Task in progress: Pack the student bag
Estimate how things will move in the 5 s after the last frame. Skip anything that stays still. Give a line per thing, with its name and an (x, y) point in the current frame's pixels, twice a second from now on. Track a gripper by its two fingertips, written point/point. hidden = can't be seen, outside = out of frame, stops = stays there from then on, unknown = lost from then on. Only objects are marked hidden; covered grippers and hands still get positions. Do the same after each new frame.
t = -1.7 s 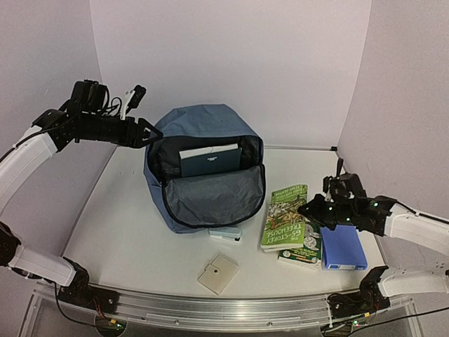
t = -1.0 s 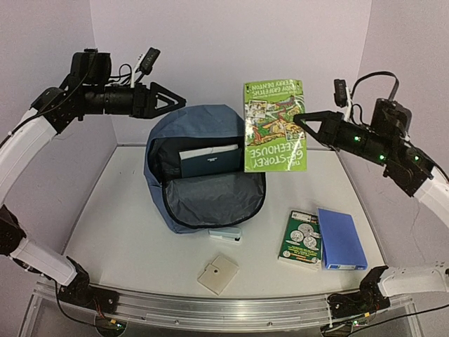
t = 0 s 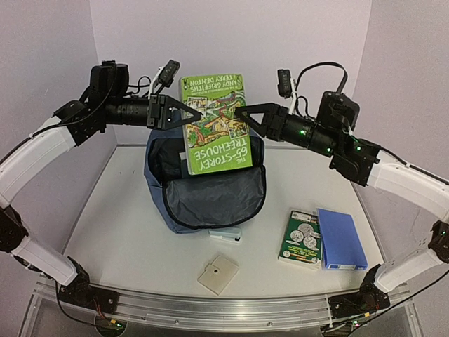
light green Treehouse book: (216, 124) (210, 165) (210, 184) (214, 183) (217, 164) (220, 146) (224, 142) (227, 142) (224, 135) (233, 124) (237, 125)
robot's left gripper: (198, 116)/(199, 115) (195, 160)/(196, 160) (200, 175)/(200, 176) (200, 171)/(202, 174) (182, 162)/(192, 173) (178, 170)/(187, 182) (182, 167)/(191, 178) (187, 180)/(187, 180) (181, 172)/(188, 181) (177, 168)/(189, 181) (186, 183)/(189, 187)
robot's right gripper: (238, 110)/(245, 113) (240, 113)/(260, 107) (221, 157)/(231, 148) (227, 155)/(228, 153) (241, 148)/(244, 143) (236, 131)/(240, 125) (238, 129)/(241, 124) (238, 131)/(241, 125) (238, 123)/(241, 117) (253, 113)/(257, 107) (259, 116)/(263, 110)

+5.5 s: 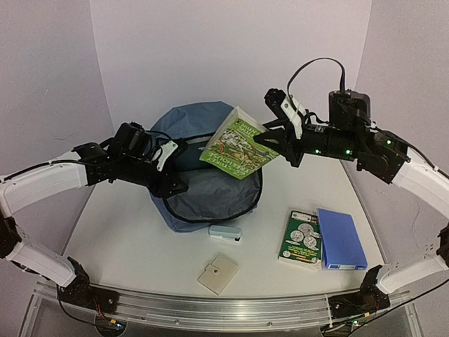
light green Treehouse book: (240, 144) (238, 150) (236, 150) (223, 145) (214, 146) (215, 159) (225, 175) (225, 187) stops
robot's left gripper: (179, 182)/(186, 188) (157, 179)/(170, 177) (162, 191)/(173, 187) (175, 196)/(175, 196) (176, 203)/(176, 203) (174, 204)/(174, 204) (173, 203)/(174, 203) stops
robot's right gripper: (257, 135)/(260, 129) (253, 140)/(257, 134) (252, 141)/(256, 135) (240, 134)/(243, 128) (227, 133)/(229, 126) (225, 149)/(227, 142) (232, 161)/(234, 155) (240, 138)/(262, 113) (295, 160)/(324, 161) (309, 204)/(333, 209) (313, 210)/(331, 213)

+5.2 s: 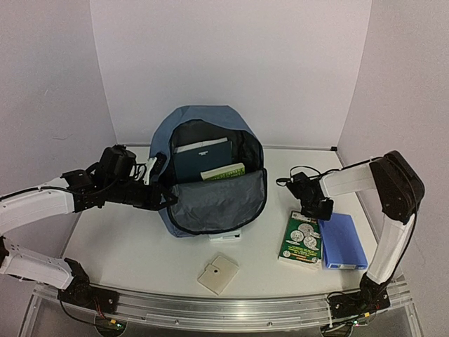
blue folder: (342, 239) (335, 224) (322, 176) (299, 149) (267, 148) (245, 153) (239, 152) (244, 146) (235, 159) (227, 161) (224, 150)
robot's left gripper: (176, 200)/(176, 200) (176, 200)/(176, 200) (169, 200)/(180, 200) (150, 170)/(171, 171) (179, 138)/(188, 146) (205, 138)/(202, 143) (193, 148)/(189, 156) (199, 148)/(196, 156) (204, 150)/(204, 151) (196, 149)/(196, 149) (186, 147)/(194, 150)
robot's right gripper: (316, 211)/(328, 213) (330, 194)/(331, 194) (327, 124)/(328, 125) (317, 87)/(317, 88) (289, 86)/(289, 87) (260, 94)/(259, 94) (267, 86)/(267, 86) (272, 83)/(271, 83) (255, 100)/(255, 100) (239, 122)/(240, 122) (236, 132)/(236, 132)

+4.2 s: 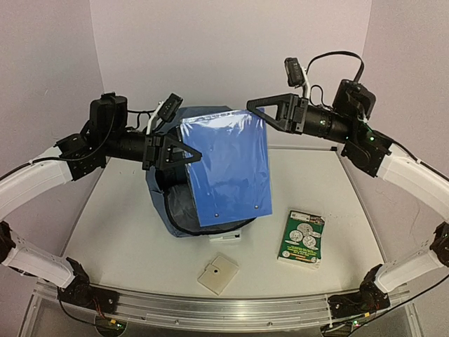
blue folder: (228, 167) (226, 156) (223, 143) (219, 136) (216, 137) (212, 139) (206, 144) (198, 152) (203, 180) (207, 193) (206, 193)
pale blue stapler: (224, 234) (224, 234) (224, 234) (224, 234) (224, 234) (224, 234) (224, 234) (227, 242) (228, 246) stops
robot's left gripper: (200, 155)/(200, 155) (195, 148)/(195, 148) (170, 169)/(181, 170) (167, 197)/(178, 196) (158, 204)/(171, 204) (180, 205)/(182, 205) (177, 213)/(177, 213) (176, 213)/(176, 214) (176, 211)/(176, 211) (174, 208)/(174, 208) (173, 208)/(173, 208)
robot's right gripper: (248, 105)/(249, 108) (235, 136)/(236, 136) (238, 123)/(238, 122) (228, 122)/(229, 122) (227, 121)/(227, 120) (223, 122)/(224, 122) (214, 133)/(214, 132) (205, 144)/(205, 144) (199, 161)/(202, 152) (220, 140)/(231, 125) (272, 146)/(298, 148)

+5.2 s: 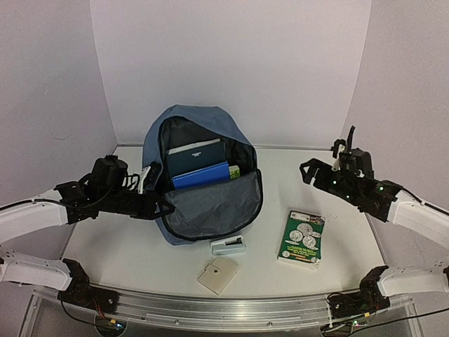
dark green book: (302, 239) (302, 239) (302, 239) (300, 238) (293, 235) (288, 231) (296, 223) (296, 214) (293, 174) (289, 158) (279, 160)
robot's left gripper: (173, 209)/(173, 209) (171, 208)/(172, 208) (165, 208)/(174, 208) (149, 200)/(165, 199) (144, 180)/(161, 178) (145, 180)/(162, 179) (166, 172)/(180, 171) (213, 188)/(229, 194) (243, 188)/(260, 194) (264, 183)/(277, 187) (263, 186)/(266, 187)
robot's right gripper: (302, 168)/(326, 178) (304, 216)/(324, 228) (313, 218)/(333, 231) (314, 227)/(331, 237) (307, 226)/(319, 232) (307, 225)/(308, 226) (317, 206)/(318, 207) (314, 201)/(315, 202) (319, 158)/(319, 159) (316, 138)/(315, 138) (308, 138)/(307, 145)

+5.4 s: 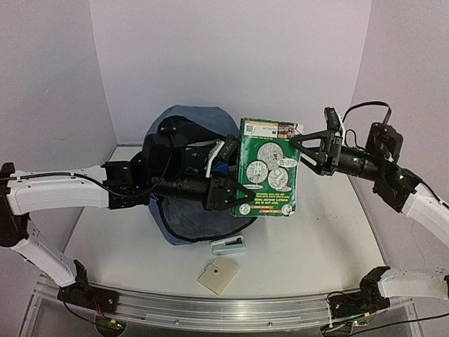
dark green book: (267, 168) (264, 168) (267, 155) (257, 145) (243, 147) (229, 151) (210, 155) (204, 178) (206, 201) stops
robot's left gripper: (251, 194)/(254, 196) (245, 194)/(248, 196) (195, 176)/(213, 186) (187, 189)/(197, 198) (188, 192)/(198, 202) (189, 196)/(194, 201) (188, 202)/(193, 206) (188, 203)/(192, 206) (180, 198)/(189, 205) (157, 186)/(172, 188) (143, 190)/(157, 188)
robot's right gripper: (292, 142)/(294, 153) (271, 150)/(271, 151) (273, 136)/(274, 136) (261, 128)/(263, 127) (246, 130)/(248, 127) (230, 140)/(231, 136) (211, 141)/(213, 137) (199, 151)/(202, 140) (204, 143)/(209, 128) (227, 142)/(237, 136) (253, 185)/(269, 185)

